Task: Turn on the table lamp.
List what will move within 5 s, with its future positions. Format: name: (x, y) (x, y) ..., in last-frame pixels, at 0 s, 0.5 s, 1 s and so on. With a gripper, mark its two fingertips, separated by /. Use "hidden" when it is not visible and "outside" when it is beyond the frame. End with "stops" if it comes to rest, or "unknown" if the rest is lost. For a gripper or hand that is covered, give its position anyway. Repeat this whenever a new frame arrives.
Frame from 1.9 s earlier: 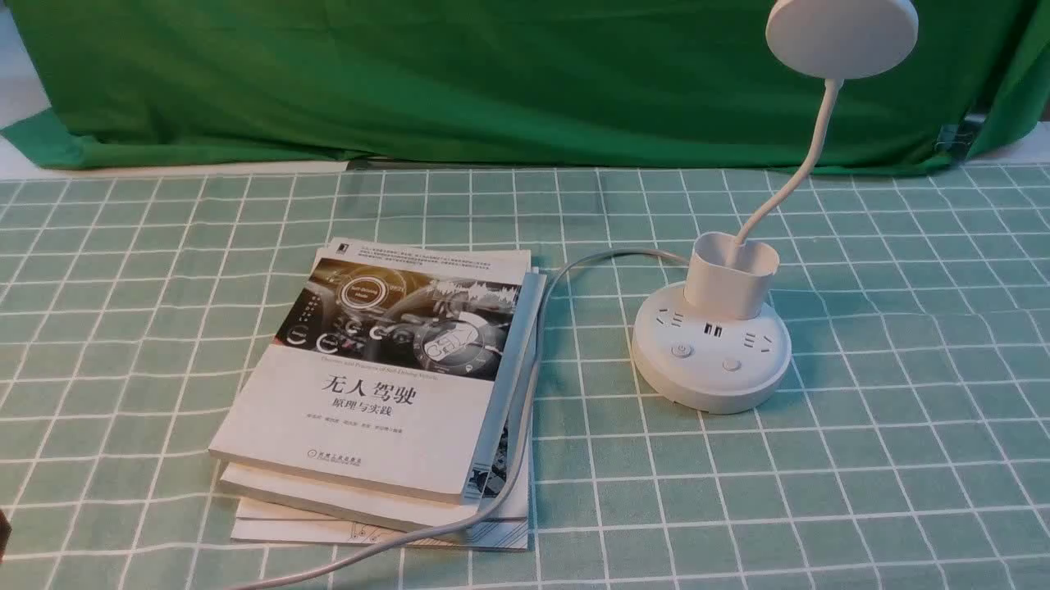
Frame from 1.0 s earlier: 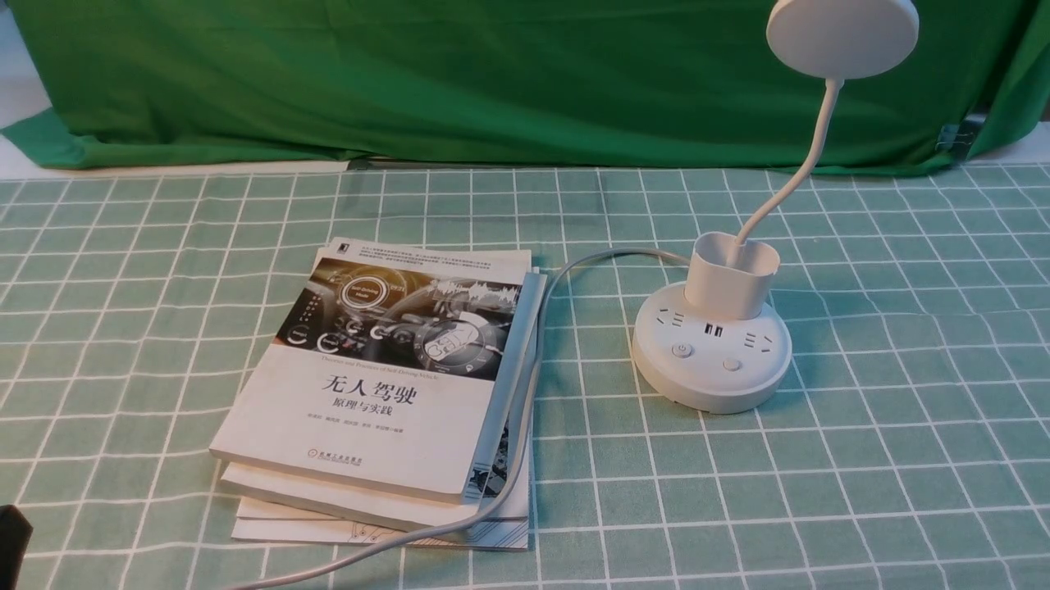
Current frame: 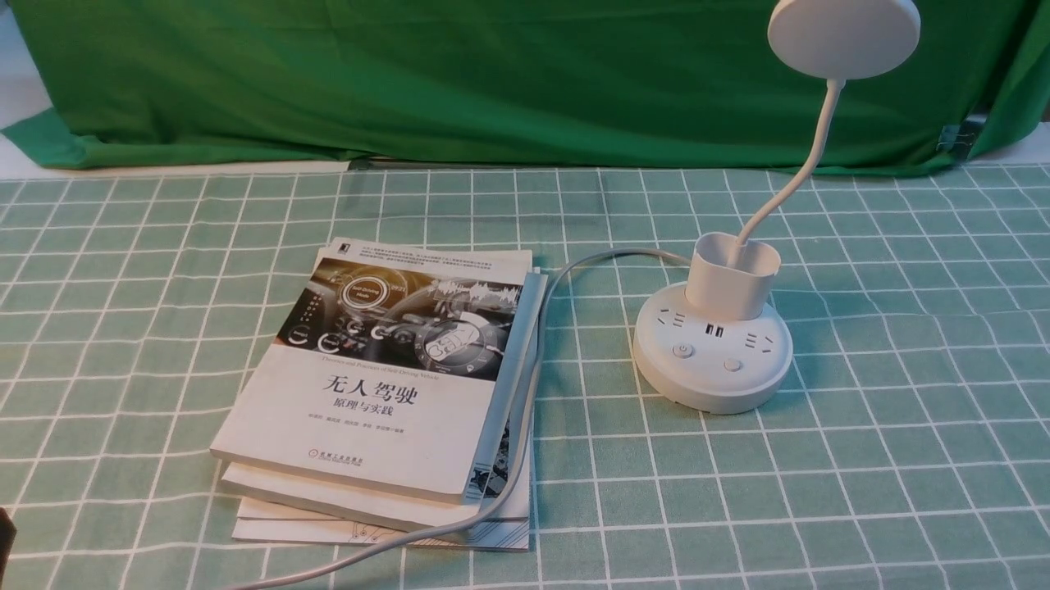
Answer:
right gripper: outside outside outside (926, 366)/(922, 335) (753, 413)/(746, 383) (709, 387)/(703, 372) (710, 379)/(703, 365) (710, 375)/(704, 362) (710, 375)/(704, 362) (706, 376)/(700, 362) (702, 377)/(696, 362)

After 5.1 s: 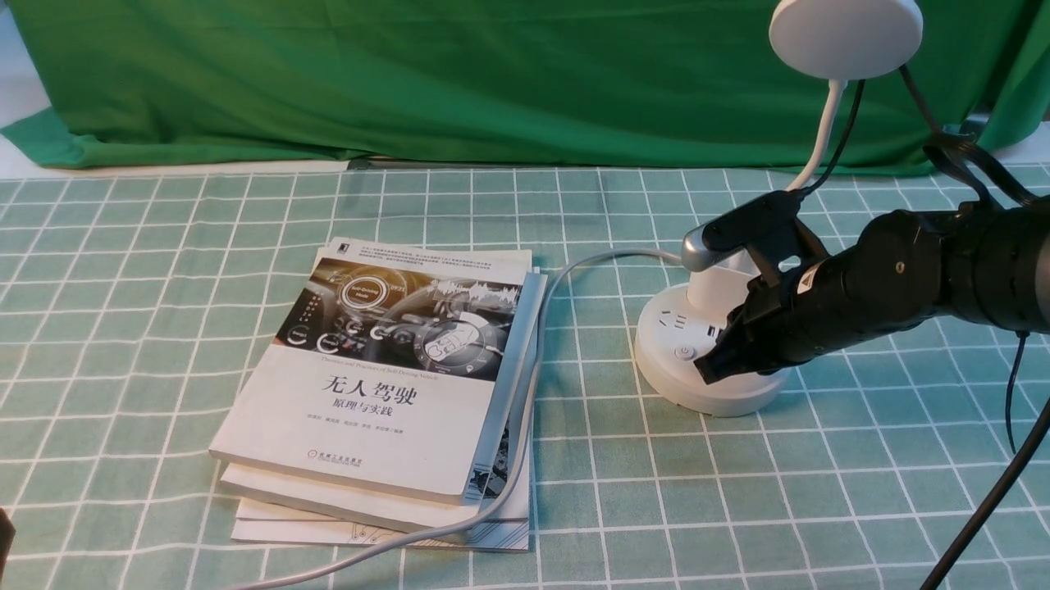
right gripper: (704, 379)/(697, 364) (712, 383)/(705, 369) (715, 383)/(709, 369) (713, 386)/(707, 372) (728, 387)/(722, 373) (844, 373)/(837, 352) (1043, 329)/(1034, 311) outside outside outside outside

